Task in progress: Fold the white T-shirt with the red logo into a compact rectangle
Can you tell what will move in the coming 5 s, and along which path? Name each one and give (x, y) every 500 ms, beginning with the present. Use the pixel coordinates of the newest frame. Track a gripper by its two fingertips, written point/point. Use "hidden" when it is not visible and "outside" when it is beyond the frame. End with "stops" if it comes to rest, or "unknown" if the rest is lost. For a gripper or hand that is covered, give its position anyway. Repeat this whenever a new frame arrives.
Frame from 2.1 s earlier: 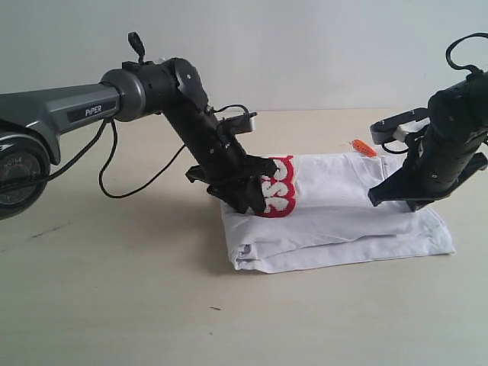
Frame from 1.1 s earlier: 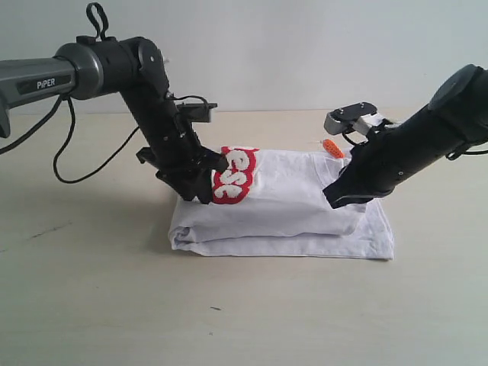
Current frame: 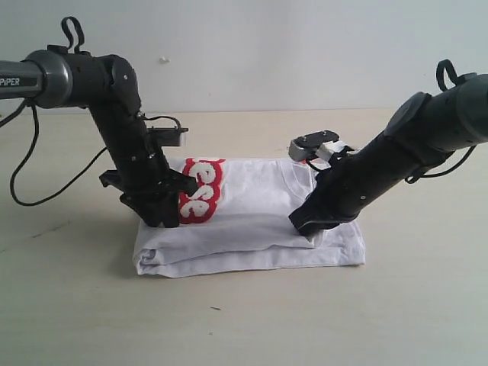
robot's left gripper: (156, 229)/(176, 232) (140, 205)/(160, 209) (129, 139)/(152, 143) (104, 122)/(129, 127) (64, 105)/(93, 108) (12, 99)/(44, 100) outside/(29, 98) outside/(29, 99) outside outside outside
robot's right gripper: (299, 232)/(300, 232) (305, 186)/(306, 186) (341, 142)/(341, 142) (394, 130)/(395, 130) (434, 119)/(434, 119) (463, 126)/(463, 126) stops

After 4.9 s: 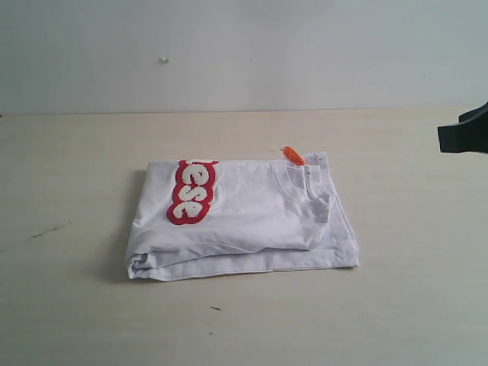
robot's right gripper: (465, 125)/(465, 125) (465, 125)/(465, 125) (465, 125)/(465, 125) (465, 125)/(465, 125) (465, 125)/(465, 125) (465, 125)/(465, 125) (484, 117)/(484, 117) outside outside outside outside

